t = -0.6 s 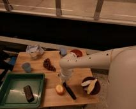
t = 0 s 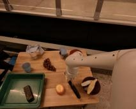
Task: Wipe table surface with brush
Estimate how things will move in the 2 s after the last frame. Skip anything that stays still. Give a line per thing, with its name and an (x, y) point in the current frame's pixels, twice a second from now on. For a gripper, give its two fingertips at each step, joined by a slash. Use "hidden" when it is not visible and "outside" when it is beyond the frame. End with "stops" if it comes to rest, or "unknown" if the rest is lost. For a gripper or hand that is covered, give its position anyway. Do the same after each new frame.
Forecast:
black brush: (74, 89) (75, 85) (73, 89) (73, 91) (76, 84)
robot's right gripper: (69, 82)/(70, 81) (71, 75)/(72, 75) (68, 80)/(69, 80) (69, 84)/(70, 84) (73, 76)/(74, 76)

